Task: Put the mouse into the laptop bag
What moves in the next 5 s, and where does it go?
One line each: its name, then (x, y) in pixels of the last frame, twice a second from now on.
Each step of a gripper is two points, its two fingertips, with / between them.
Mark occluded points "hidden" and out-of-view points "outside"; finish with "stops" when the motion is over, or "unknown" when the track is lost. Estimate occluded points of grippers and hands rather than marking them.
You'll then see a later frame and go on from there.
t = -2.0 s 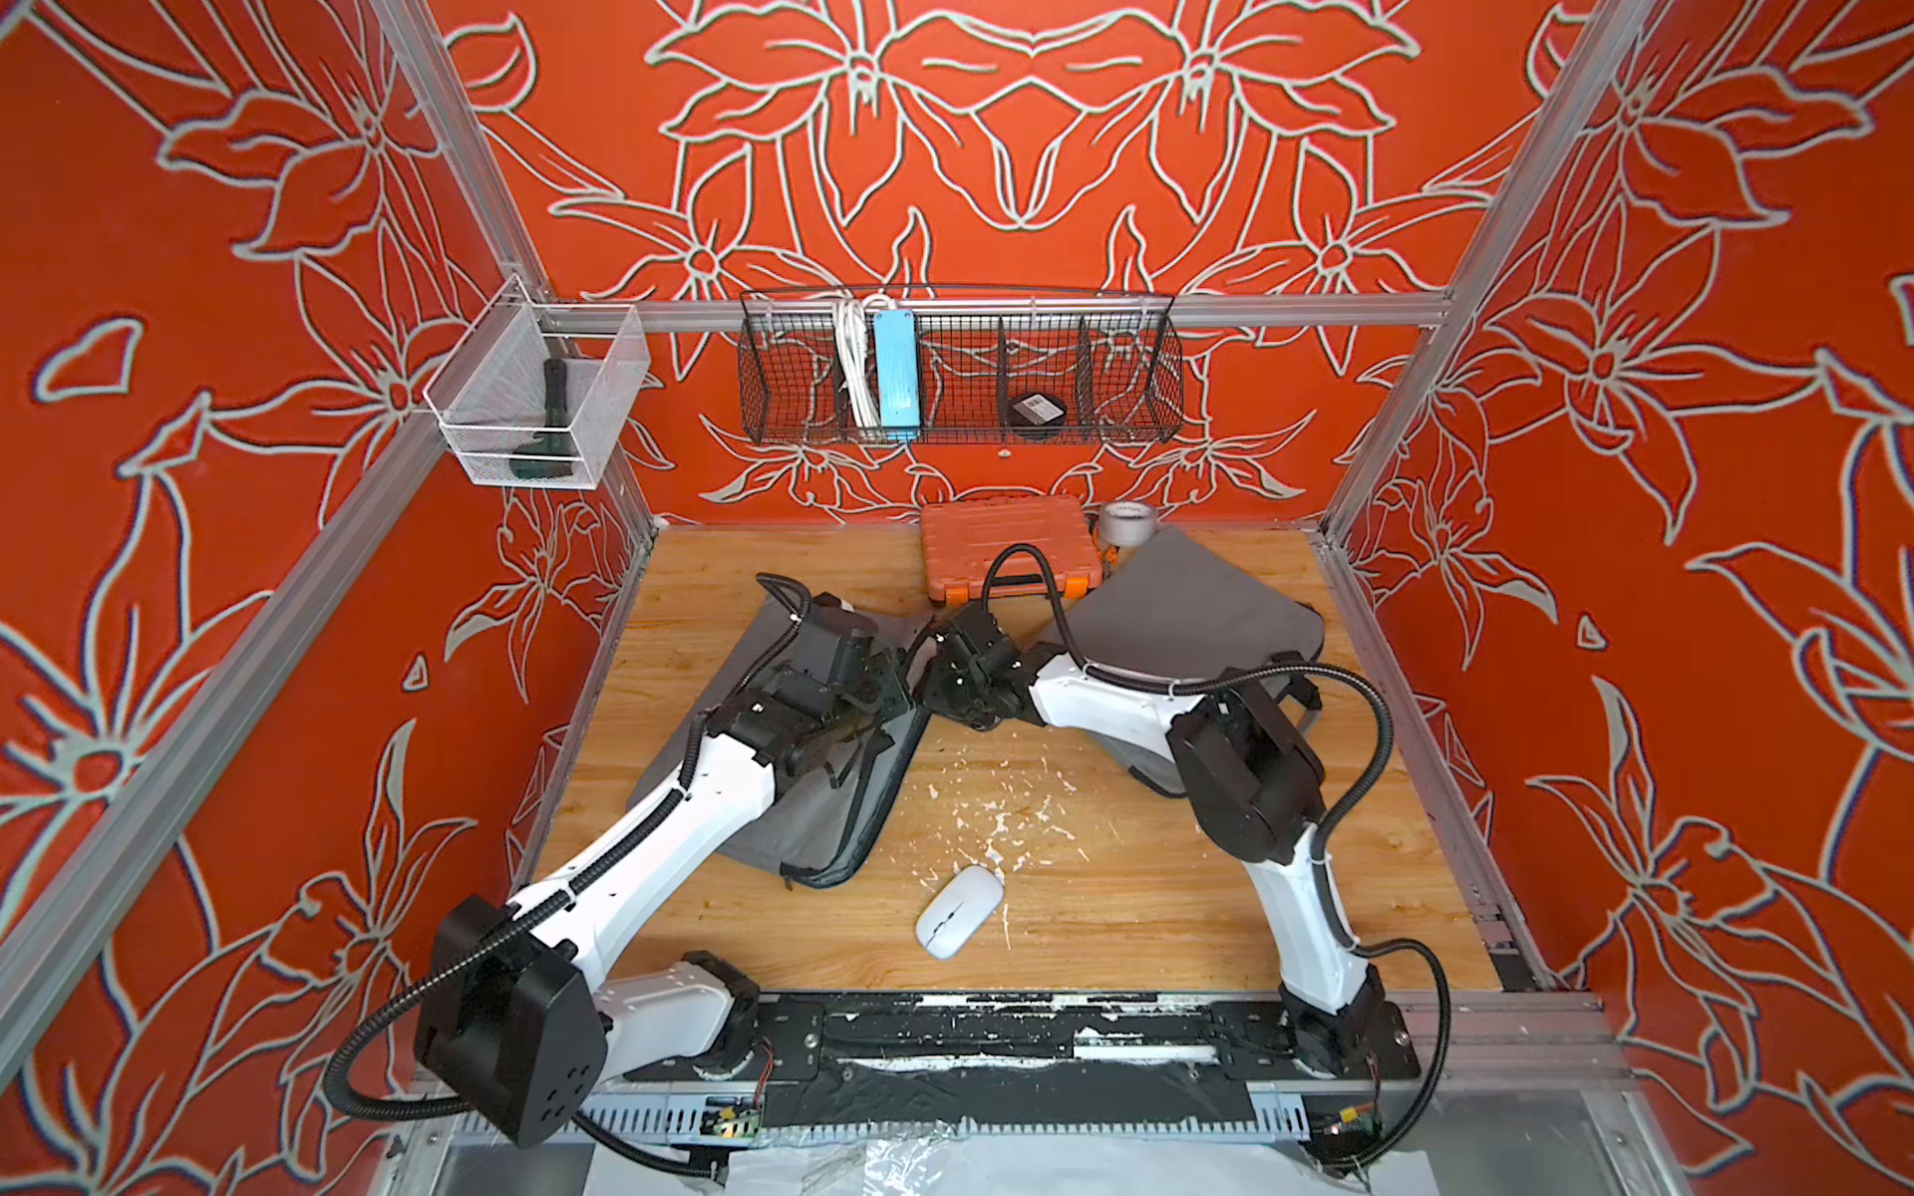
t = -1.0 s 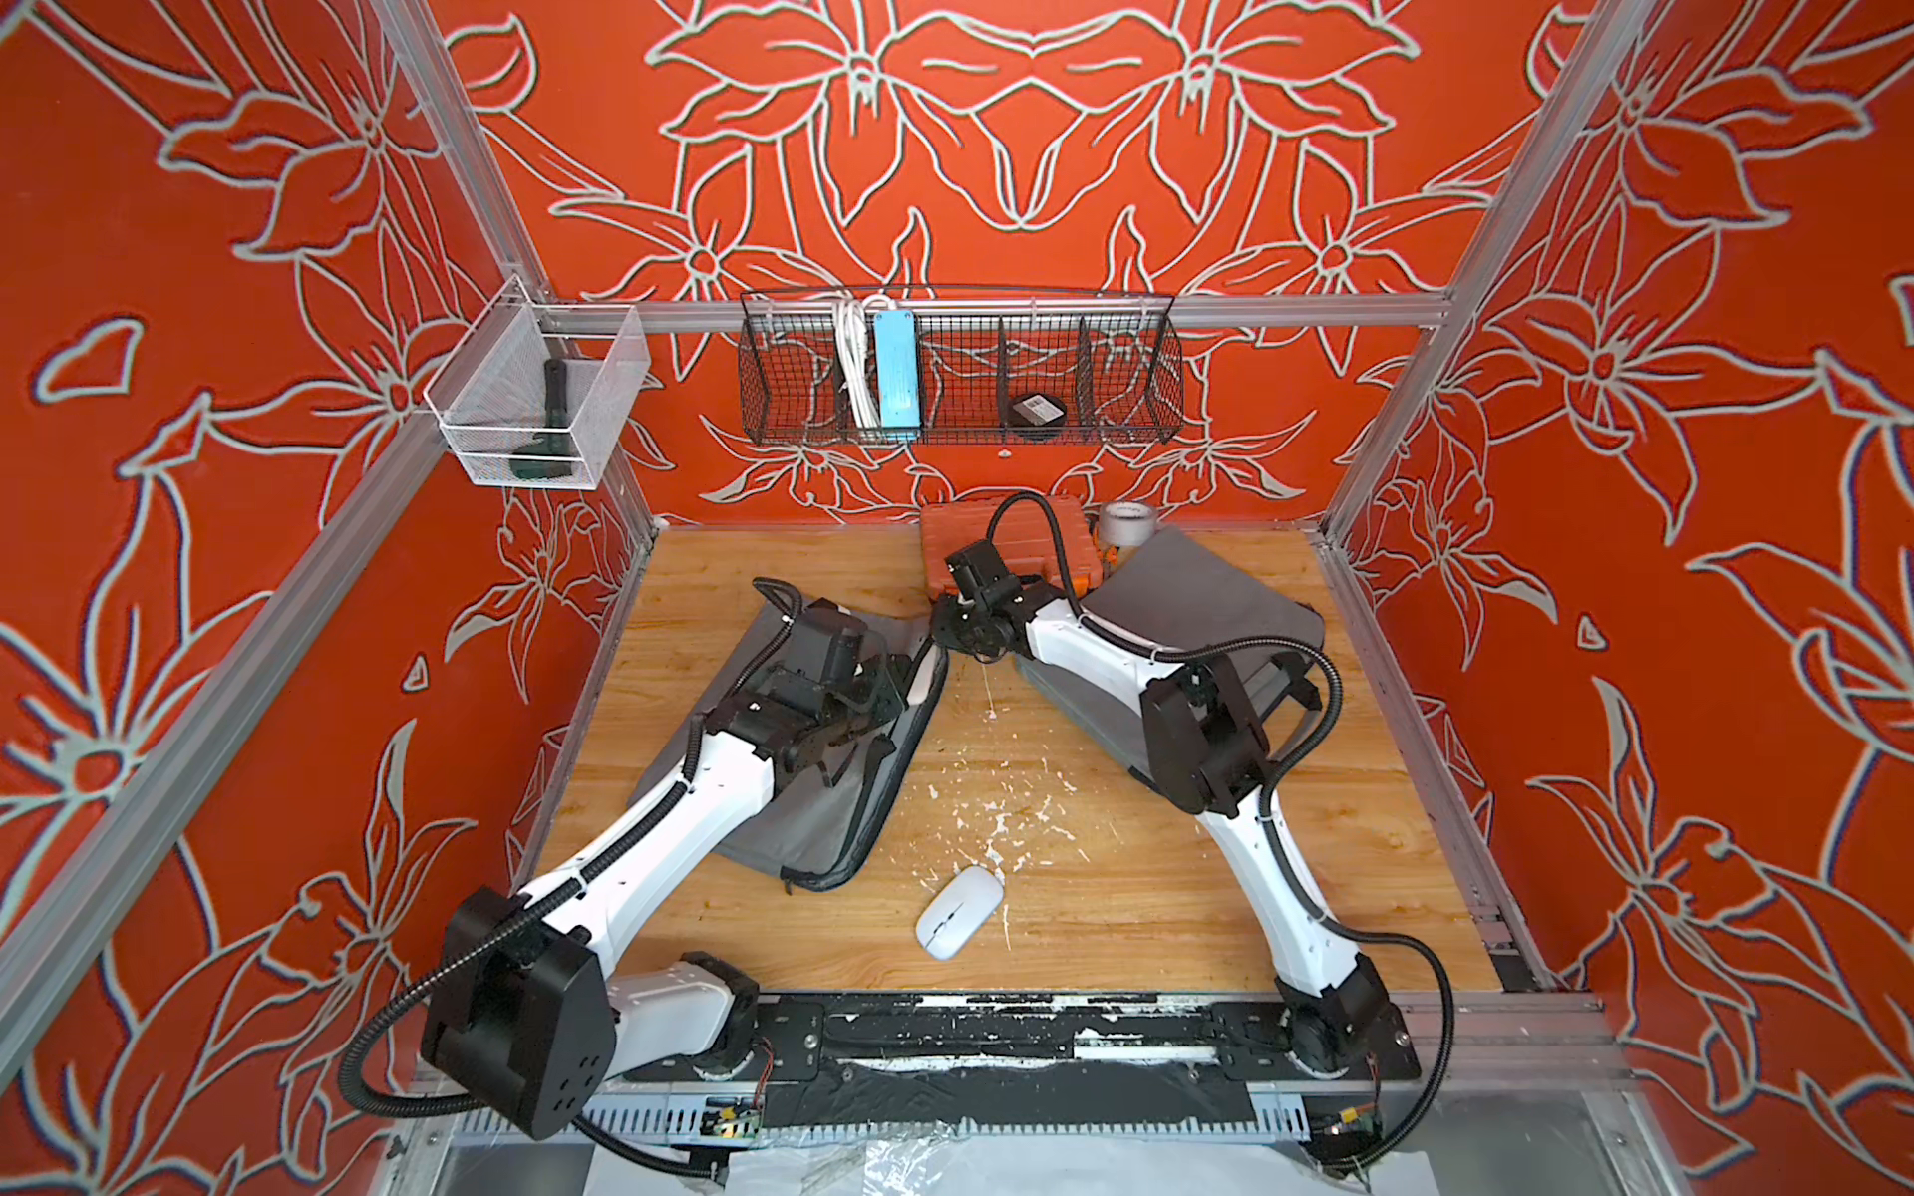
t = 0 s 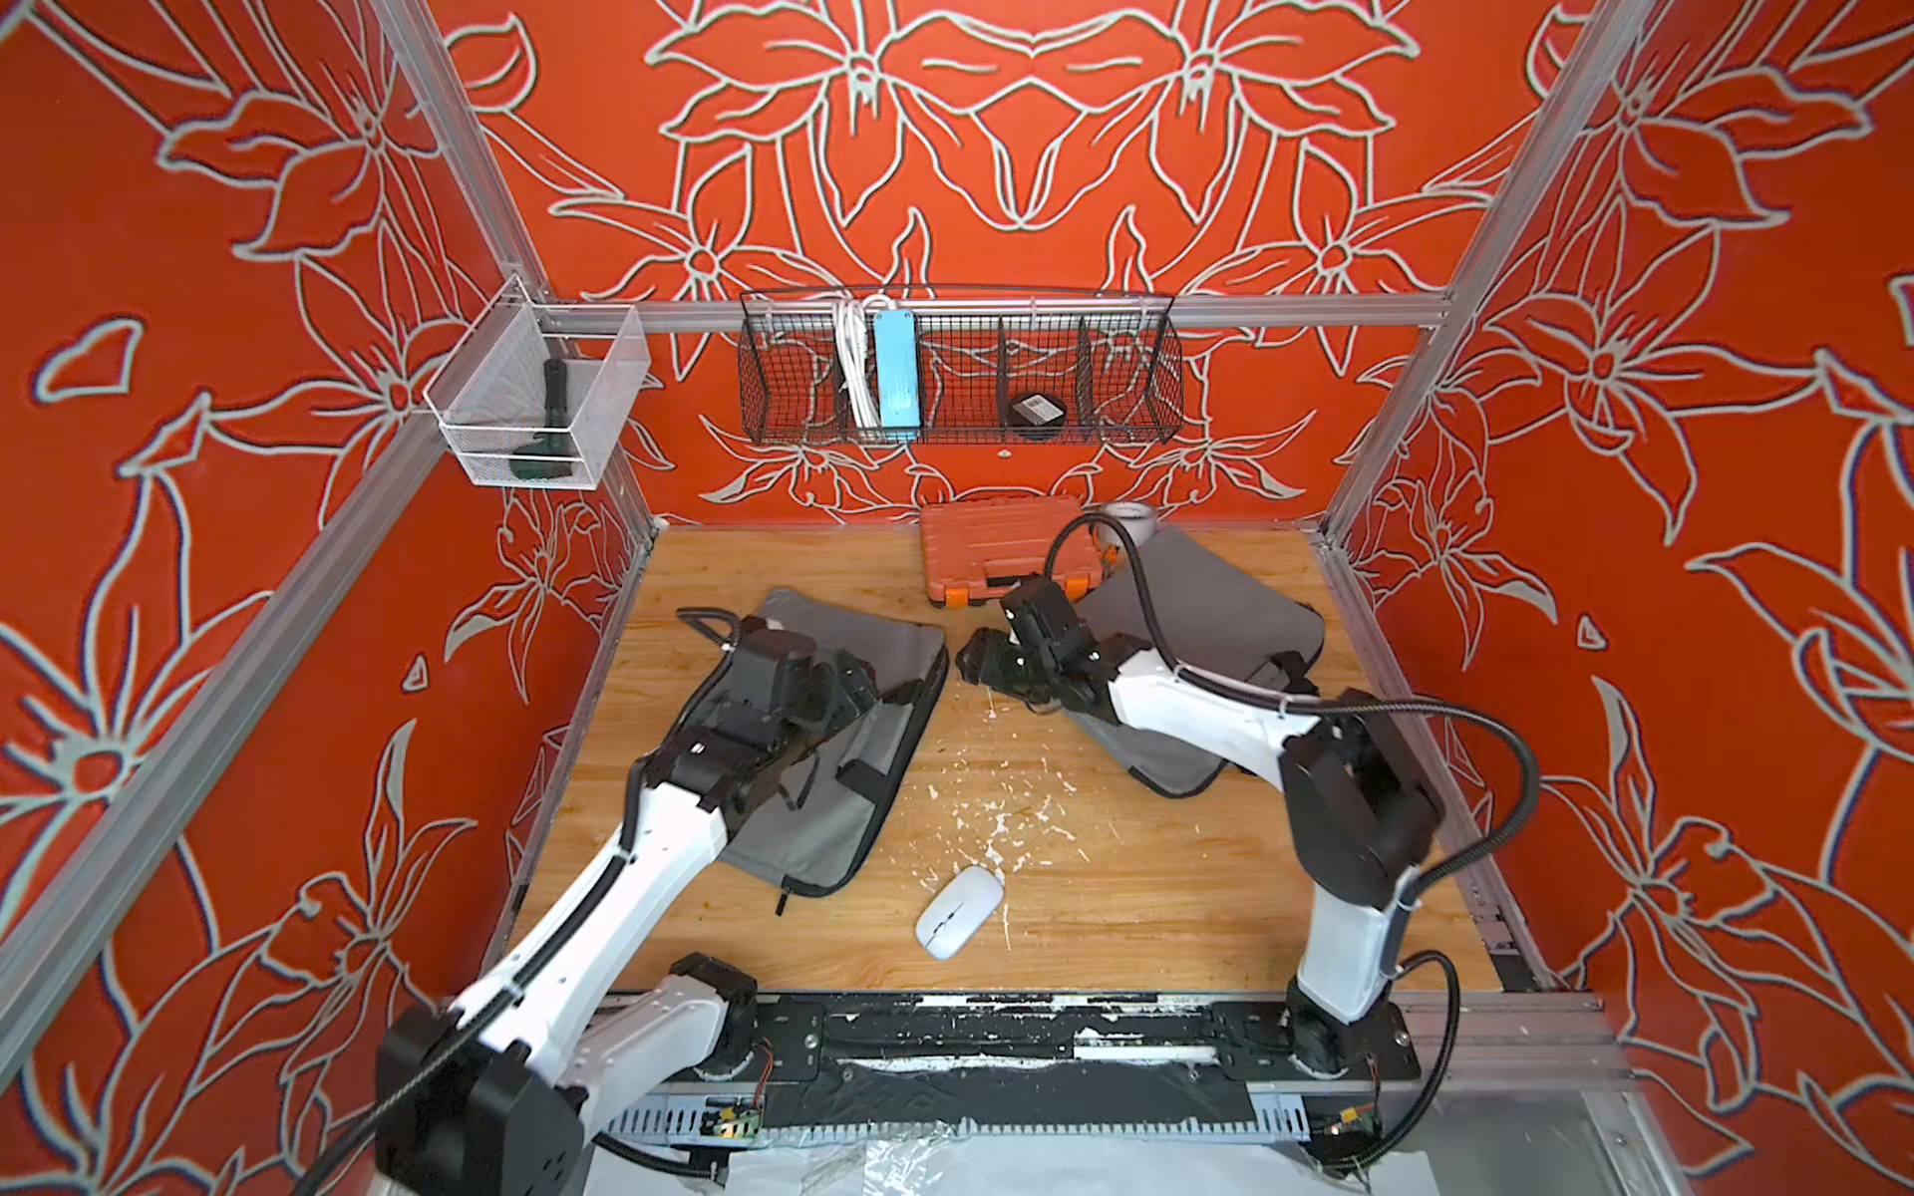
grey laptop sleeve: (799, 739) (799, 739) (799, 739) (779, 731) (767, 725) (769, 724) (769, 724) (769, 724) (779, 718) (796, 708) (813, 699)
robot's left gripper: (821, 707)/(869, 669) (754, 834)/(795, 785) (742, 832)/(782, 778) (740, 863)/(779, 801) (743, 855)/(780, 792) (716, 855)/(755, 785) (713, 861)/(754, 791) (720, 860)/(760, 791) (728, 862)/(766, 795) stops
robot's right gripper: (955, 661)/(993, 674) (876, 793)/(925, 789) (924, 772)/(925, 772) (903, 715)/(903, 715) (911, 720)/(952, 713) (838, 828)/(892, 803) (867, 819)/(868, 818) (928, 787)/(971, 777) (838, 808)/(871, 799) (889, 768)/(890, 768) (945, 744)/(989, 732)

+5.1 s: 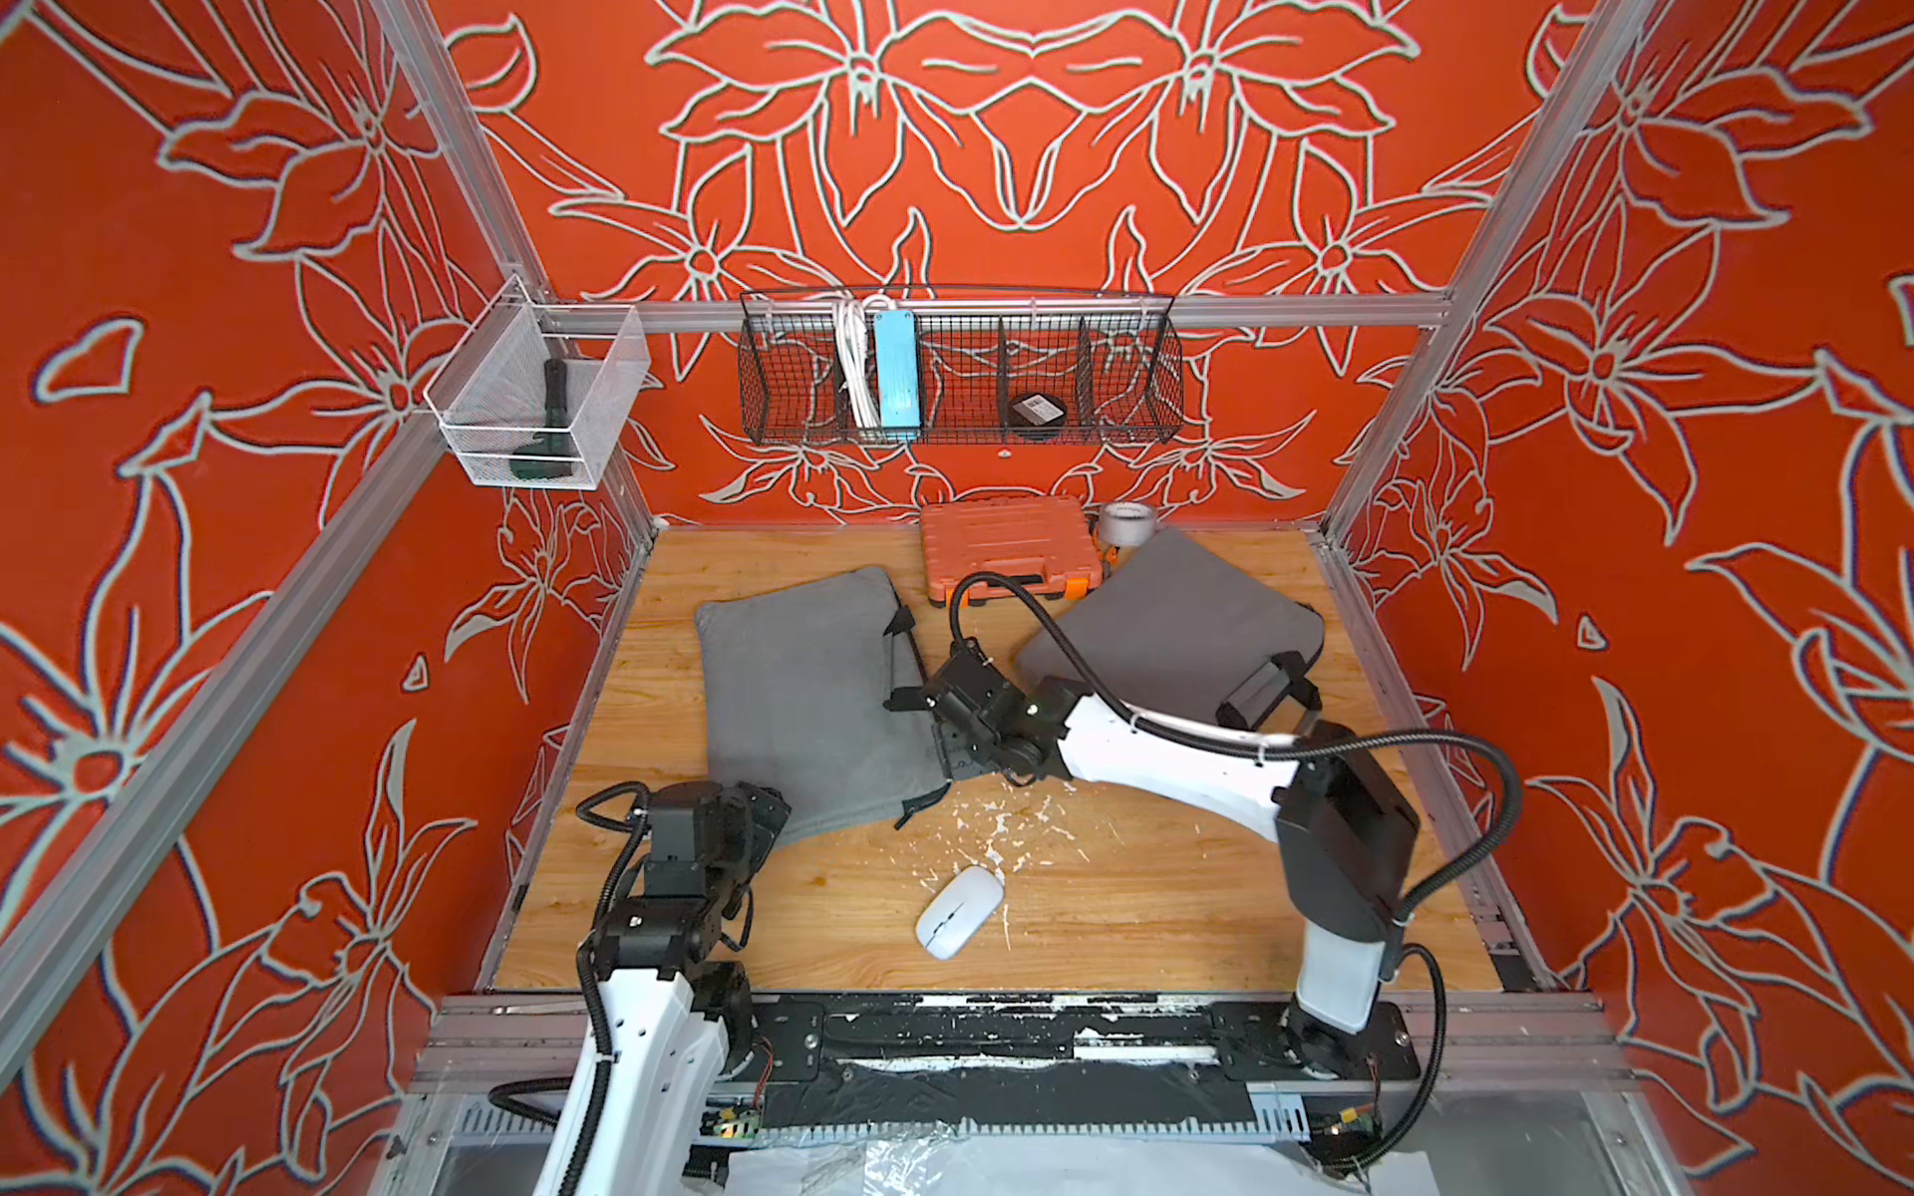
grey laptop sleeve: (817, 697) (817, 697) (817, 696) (819, 694) (819, 694) (805, 715) (798, 721) (783, 722) stops
robot's left gripper: (741, 862)/(776, 795) (740, 861)/(775, 795) (740, 861)/(775, 796) (743, 861)/(778, 796) (761, 866)/(795, 802) (800, 863)/(826, 805) (791, 842)/(794, 838) (765, 855)/(777, 830) (780, 879)/(805, 813) (794, 860)/(794, 859) (787, 858)/(788, 856)
robot's right gripper: (944, 750)/(992, 736) (889, 836)/(951, 813) (895, 820)/(938, 807) (917, 812)/(931, 808) (926, 813)/(927, 812) (876, 867)/(877, 867) (896, 871)/(897, 870) (898, 825)/(899, 824) (825, 866)/(827, 865) (839, 855)/(840, 854) (895, 747)/(896, 747)

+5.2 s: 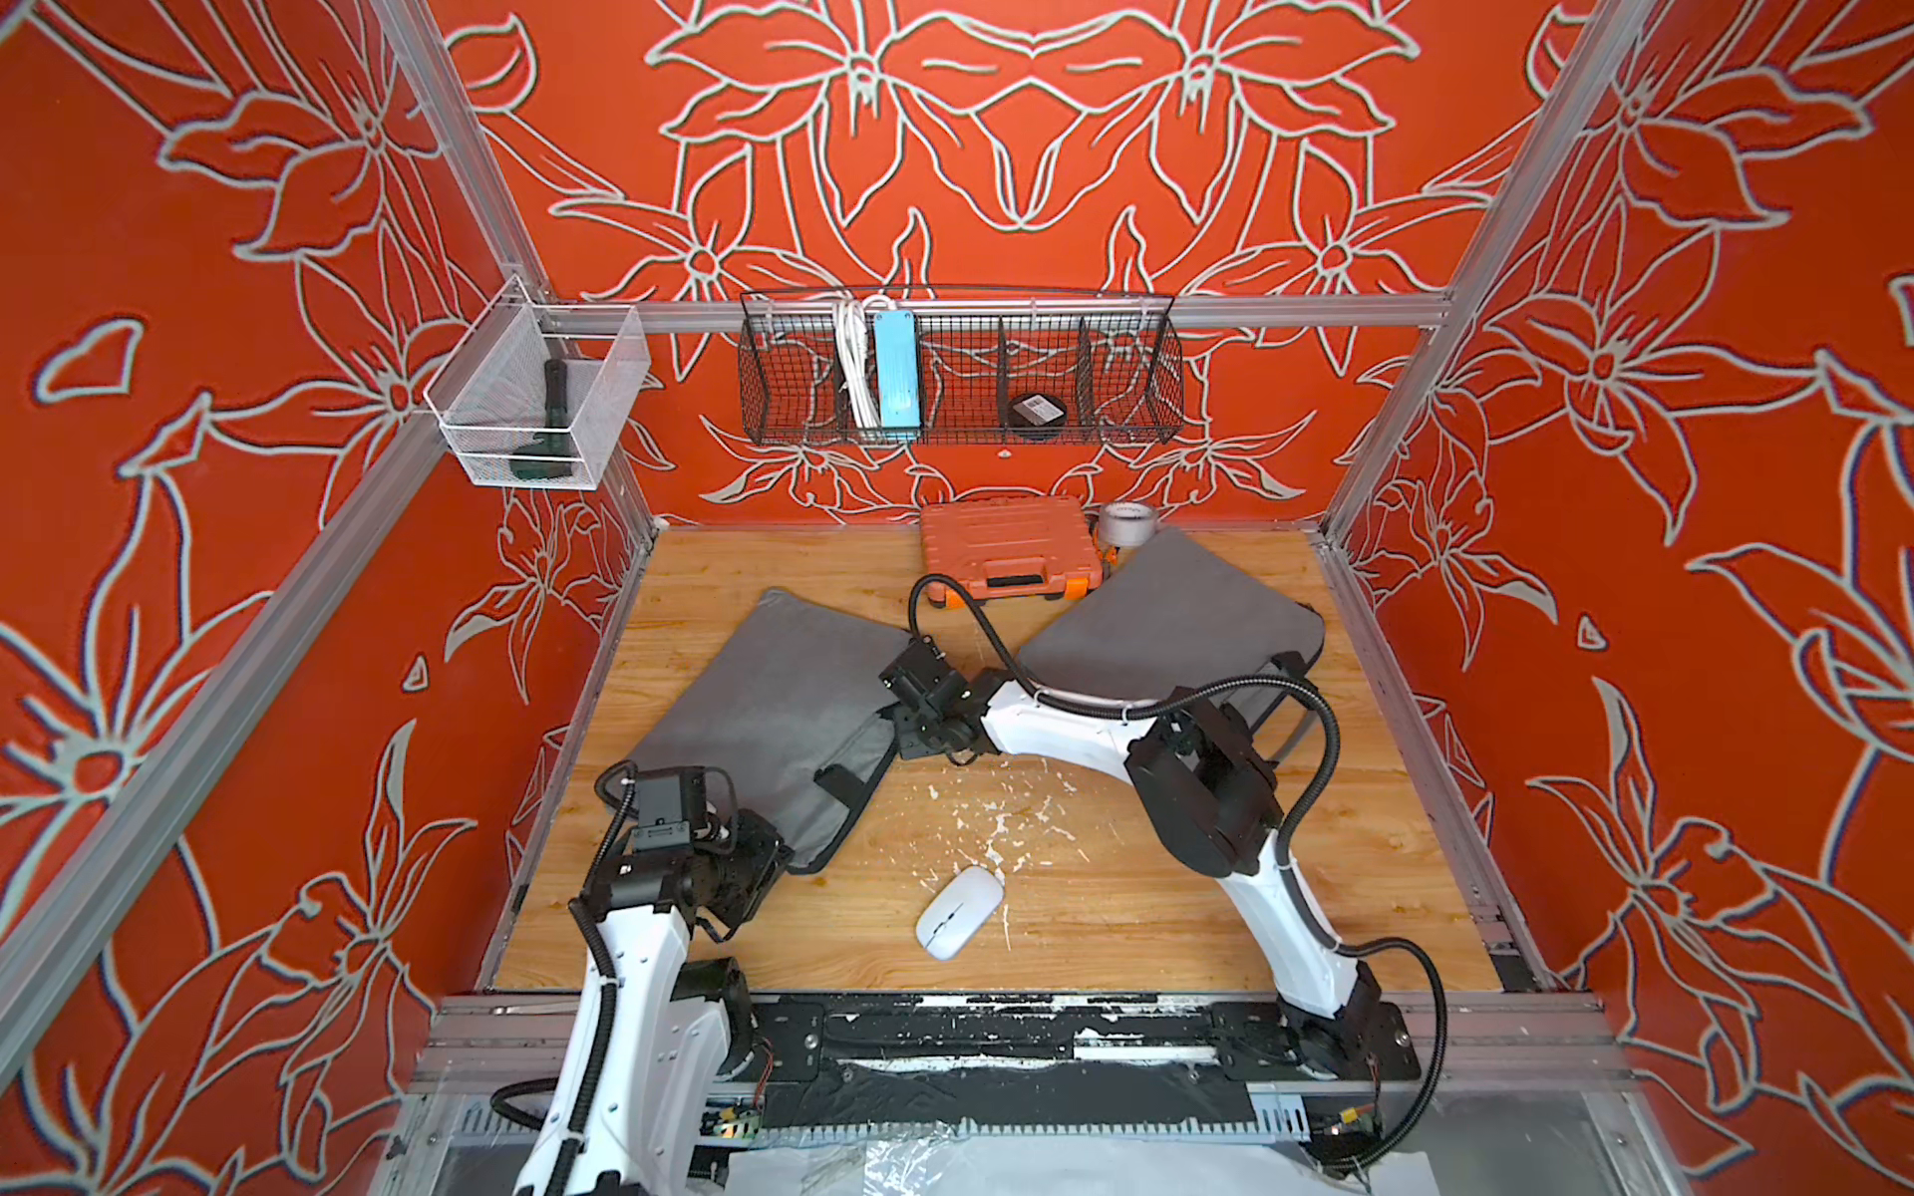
grey laptop sleeve: (772, 727) (816, 716) (827, 721) (803, 726) (772, 718) (772, 718) (772, 718) (772, 718) (767, 718) (754, 707) (745, 685)
robot's left gripper: (788, 856)/(789, 854) (761, 831)/(761, 830) (723, 819)/(747, 754) (779, 839)/(809, 775) (824, 876)/(844, 823) (837, 850)/(843, 833) (837, 836)/(837, 835) (836, 836)/(836, 835) (838, 834)/(839, 834) (821, 855)/(844, 803) (824, 797)/(851, 756)
robot's right gripper: (922, 729)/(923, 729) (1008, 708)/(1010, 708) (1012, 759)/(1013, 759) (911, 829)/(913, 828) (866, 855)/(868, 854) (862, 864)/(863, 863) (887, 859)/(888, 859) (915, 829)/(916, 828) (919, 795)/(920, 794) (928, 744)/(929, 744) (893, 676)/(924, 668)

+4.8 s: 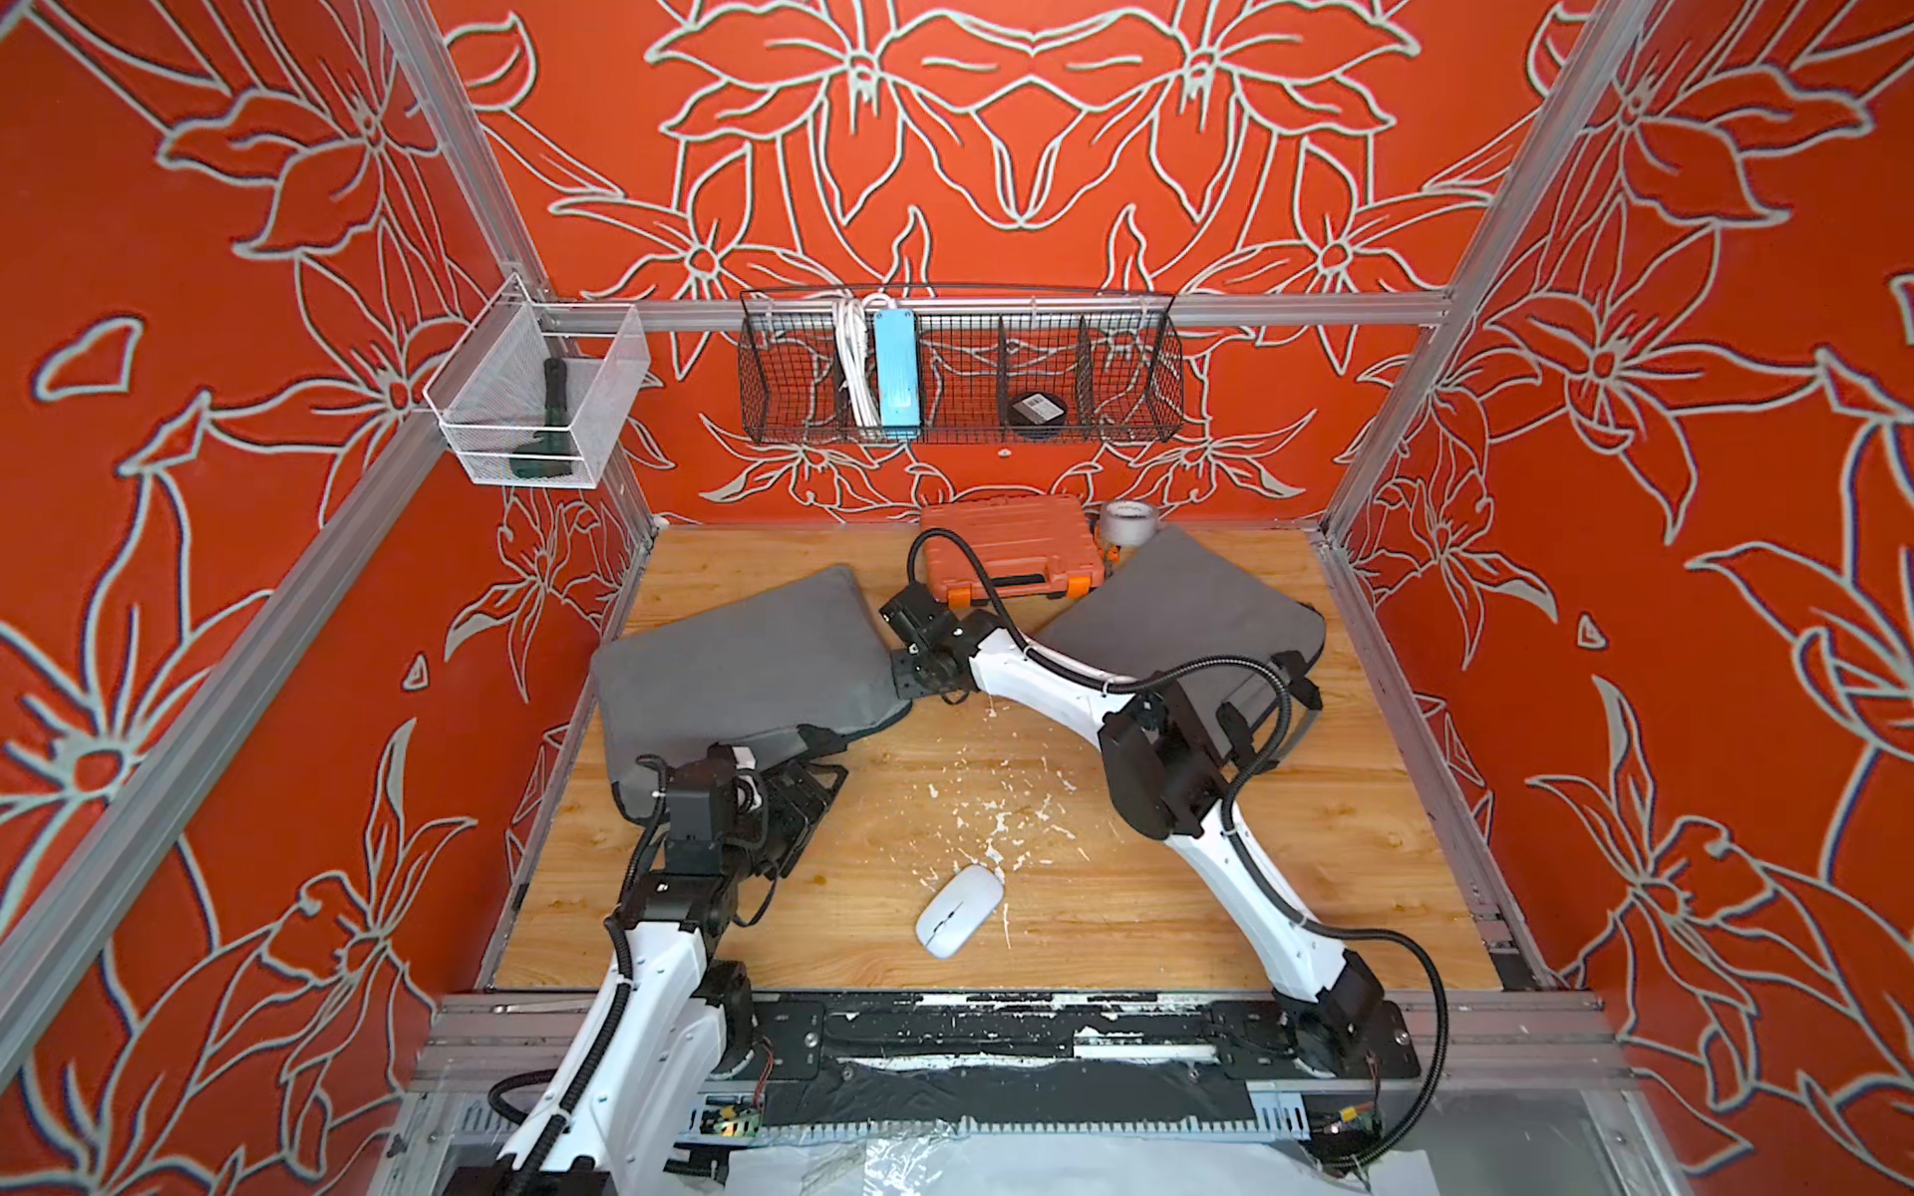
grey laptop sleeve: (748, 685) (739, 685) (733, 661) (714, 632) (717, 620) (718, 619) (726, 619) (746, 624) (766, 631) stops
grey laptop bag with handles: (1172, 658) (1172, 658) (1172, 658) (1172, 658) (1172, 658) (1172, 658) (1172, 658) (1172, 658) (1164, 661) (1121, 679) (1077, 696)
robot's left gripper: (817, 821)/(845, 774) (860, 775)/(891, 741) (883, 710)/(915, 679) (845, 633)/(874, 598) (842, 633)/(872, 594) (692, 759)/(719, 698) (719, 735)/(723, 724) (784, 755)/(801, 722) (809, 735)/(845, 687) (933, 796)/(977, 766) (960, 808)/(998, 779)
robot's right gripper: (903, 680)/(922, 677) (942, 674)/(991, 659) (1072, 739)/(1139, 728) (1112, 749)/(1186, 751) (1226, 756)/(1292, 800) (1234, 785)/(1291, 840) (1213, 789)/(1263, 844) (1214, 774)/(1259, 832) (1178, 763)/(1188, 774) (1099, 795)/(1100, 795) (1036, 812)/(1039, 813)

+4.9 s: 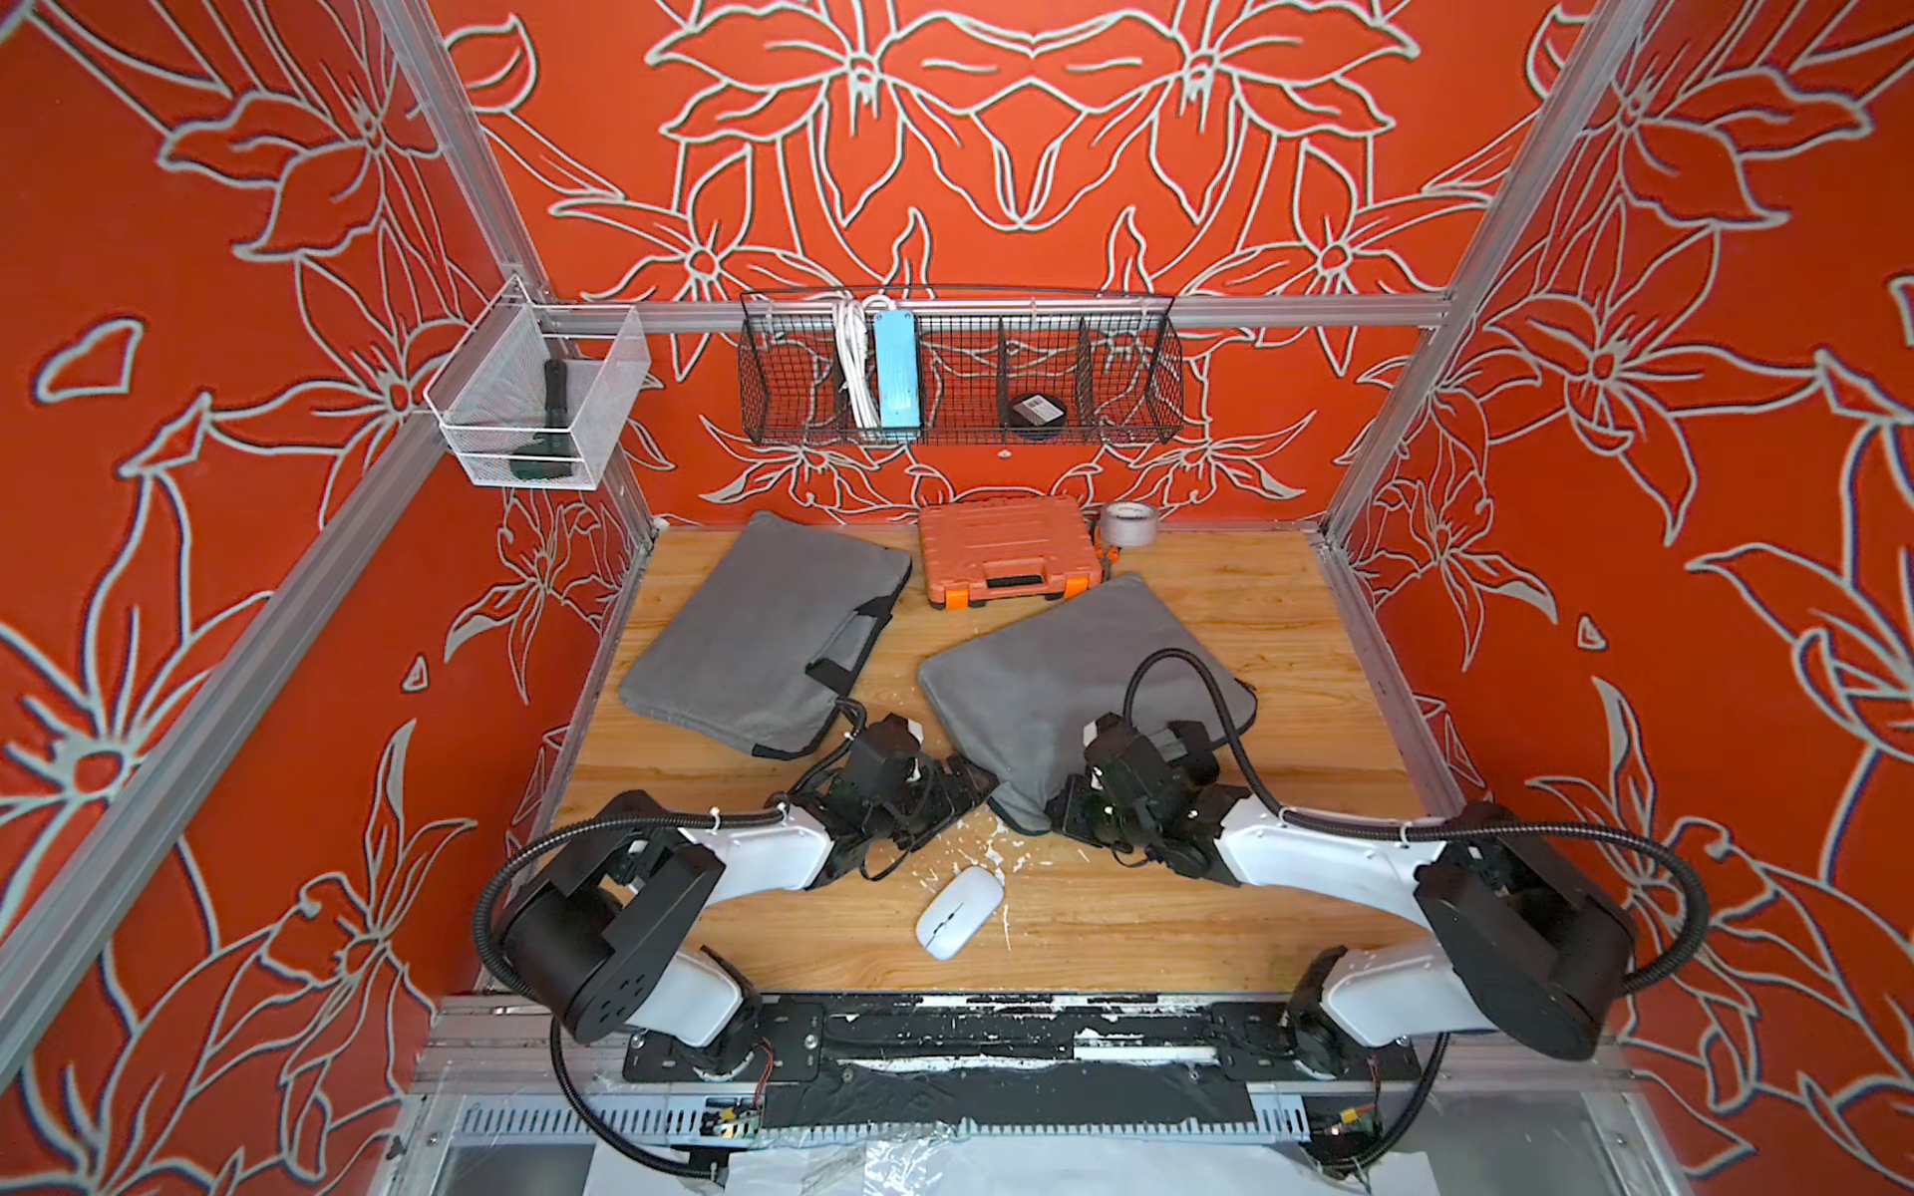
grey laptop bag with handles: (1083, 697) (1056, 694) (1042, 691) (1034, 688) (1017, 690) (1002, 692) stops
robot's left gripper: (955, 814)/(996, 784) (977, 775)/(978, 774) (901, 721)/(926, 704) (885, 773)/(928, 745) (921, 787)/(964, 763) (920, 780)/(962, 753) (915, 753)/(953, 724) (889, 757)/(930, 726) (877, 737)/(917, 706) (954, 779)/(998, 759) (971, 804)/(1016, 783)
robot's right gripper: (1046, 810)/(1048, 811) (1020, 807)/(1064, 811) (1149, 755)/(1207, 778) (1147, 756)/(1191, 777) (1148, 763)/(1149, 764) (1077, 815)/(1084, 817) (1118, 794)/(1165, 803) (1134, 774)/(1169, 783) (1113, 781)/(1137, 785) (1095, 803)/(1123, 808) (1127, 837)/(1157, 843)

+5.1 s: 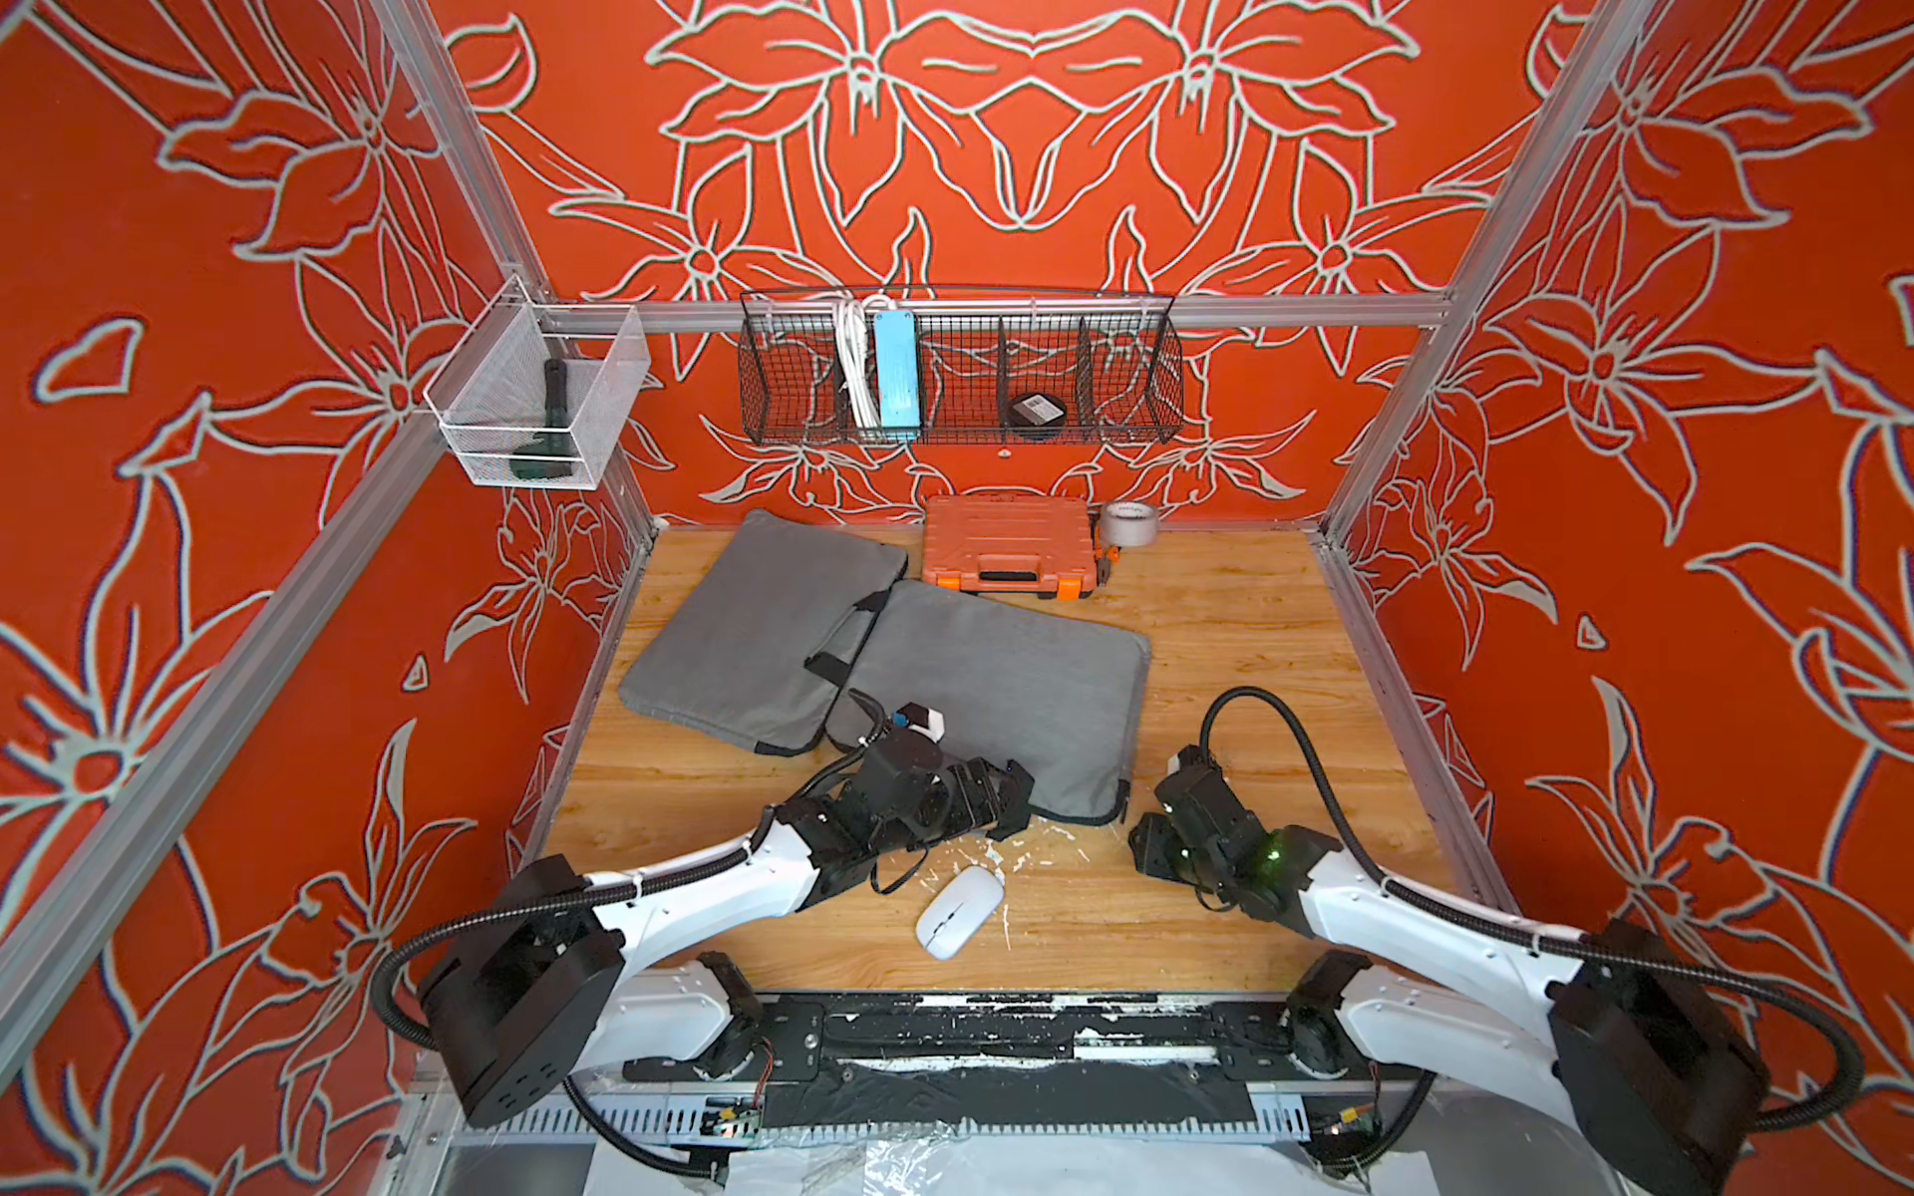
grey laptop bag with handles: (996, 697) (996, 697) (996, 697) (996, 697) (996, 697) (998, 694) (1004, 691) (1018, 696) (1058, 715) (1069, 718) (1078, 720)
robot's left gripper: (973, 805)/(1017, 785) (975, 813)/(1020, 793) (975, 813)/(1021, 793) (973, 806)/(1019, 784) (973, 793)/(1019, 770) (979, 790)/(1022, 770) (1022, 780)/(1027, 777) (994, 796)/(1044, 776) (878, 781)/(920, 748) (917, 801)/(940, 782) (954, 787)/(955, 786)
robot's right gripper: (1132, 837)/(1162, 843) (1119, 827)/(1148, 832) (1125, 816)/(1126, 816) (1135, 819)/(1140, 820) (1129, 810)/(1147, 812) (1126, 808)/(1127, 808) (1108, 832)/(1109, 832) (1126, 823)/(1128, 824) (1212, 812)/(1214, 813) (1197, 808)/(1199, 809) (1139, 820)/(1140, 821)

